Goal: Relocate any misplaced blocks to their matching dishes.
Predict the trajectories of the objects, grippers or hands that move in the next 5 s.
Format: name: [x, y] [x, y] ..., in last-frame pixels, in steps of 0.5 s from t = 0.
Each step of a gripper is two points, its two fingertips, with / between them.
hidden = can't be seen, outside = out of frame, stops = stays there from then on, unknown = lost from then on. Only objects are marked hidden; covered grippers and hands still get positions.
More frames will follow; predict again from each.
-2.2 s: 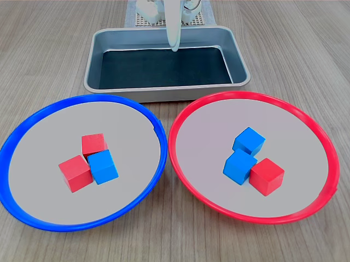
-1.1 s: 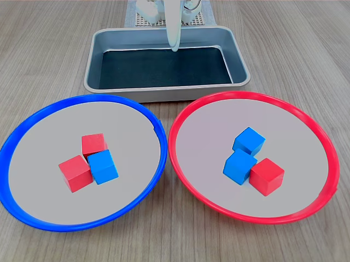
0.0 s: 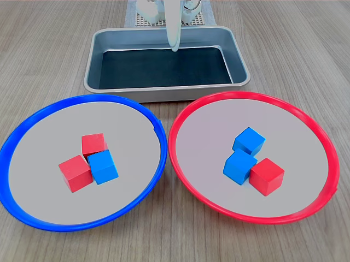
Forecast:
white robot gripper: [173, 46]/[175, 51] [171, 30]/[175, 34] [155, 39]/[161, 42] [119, 77]/[137, 77] [90, 104]/[122, 101] [72, 115]/[116, 112] [54, 137]/[107, 130] [58, 141]/[109, 135] [62, 146]/[110, 140] [66, 148]/[110, 143] [71, 148]/[108, 141]

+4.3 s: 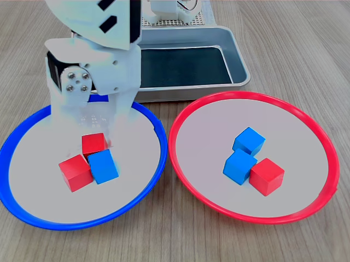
red cube: [95, 145] [94, 146] [93, 146] [96, 144] [130, 111] [224, 110] [284, 129] [281, 136] [281, 153] [264, 158] [264, 158]
red cube: [267, 177] [267, 177] [267, 177] [267, 177] [267, 177] [267, 177] [267, 177] [267, 177] [266, 177] [255, 183] [255, 183]
white robot gripper: [64, 148]/[112, 144] [69, 148]/[109, 142] [73, 147]/[106, 140] [81, 147]/[109, 138] [115, 121]/[139, 111] [223, 125]/[221, 109] [298, 144]/[268, 124] [296, 152]/[263, 133] [290, 148]/[267, 136] [295, 153]/[261, 134] [288, 126]/[251, 110]

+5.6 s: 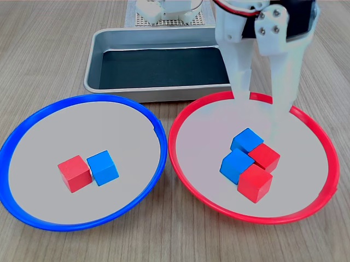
red cube: [264, 158] [264, 158] [263, 159] [263, 159] [262, 159] [258, 162] [255, 164] [252, 166] [250, 168] stops
red cube: [255, 183] [255, 183] [255, 183] [255, 183] [254, 184] [251, 186] [249, 187] [244, 189] [243, 190] stops
blue cube: [247, 143] [247, 143] [247, 143] [247, 143] [246, 143] [242, 146] [241, 146] [240, 146] [238, 146] [243, 141] [244, 128]
blue cube: [237, 166] [237, 166] [237, 166] [236, 166] [236, 167] [230, 169] [228, 169] [223, 170] [220, 171] stops
white robot gripper: [277, 126]/[242, 109] [271, 140]/[239, 121] [271, 145]/[240, 126] [271, 148]/[242, 128] [274, 149]/[244, 130] [266, 152]/[236, 133] [262, 152]/[234, 134] [258, 153]/[230, 135] [252, 153]/[229, 135] [256, 152]/[236, 131] [257, 143]/[237, 119]

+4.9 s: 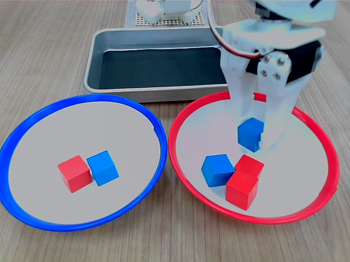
blue cube: [252, 134] [214, 102] [143, 104] [132, 127] [122, 142] [115, 154] stops
white robot gripper: [265, 150]/[244, 125] [225, 116]/[208, 94] [149, 120]/[140, 97] [139, 143]/[129, 120] [142, 148]/[128, 122] [138, 153]/[123, 124] [105, 153]/[102, 123] [77, 167]/[84, 134] [72, 173]/[80, 139] [71, 183]/[79, 148] [69, 190]/[77, 154]

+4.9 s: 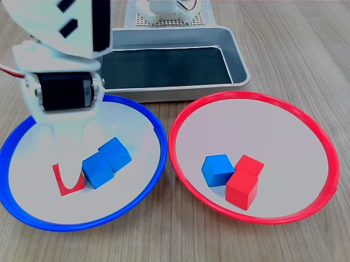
red cube: [69, 177] [69, 176] [71, 174] [114, 145] [184, 131] [244, 127] [266, 129] [259, 147] [257, 152] stops
blue cube: [97, 170] [97, 170] [98, 169] [102, 167] stops
blue cube: [115, 154] [115, 154] [116, 153] [120, 151] stops
white robot gripper: [69, 188]/[77, 153] [68, 196]/[75, 160] [67, 193]/[75, 165] [113, 165]/[111, 138] [190, 150]/[174, 127] [256, 144]/[226, 123] [280, 146]/[245, 126] [287, 155]/[244, 134] [248, 145]/[216, 124] [215, 143]/[202, 118] [214, 164]/[206, 134]

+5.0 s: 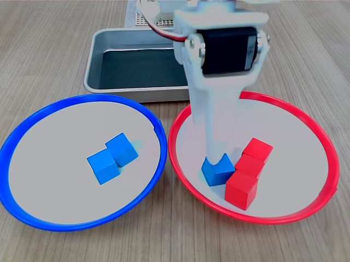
red cube: [241, 190] [241, 190] [241, 190] [241, 190] [246, 190] stops
blue cube: [218, 170] [218, 170] [218, 170] [218, 170] [218, 170] [218, 170] [220, 172] [221, 168] [223, 164] [234, 139] [107, 123]
white robot gripper: [214, 164]/[206, 134] [208, 179]/[203, 146] [206, 187]/[202, 153] [214, 191]/[207, 155] [225, 188]/[213, 155] [226, 193]/[213, 159] [223, 192]/[212, 162] [221, 187]/[212, 161] [221, 185]/[216, 159] [234, 158]/[226, 132] [96, 141]/[108, 115]

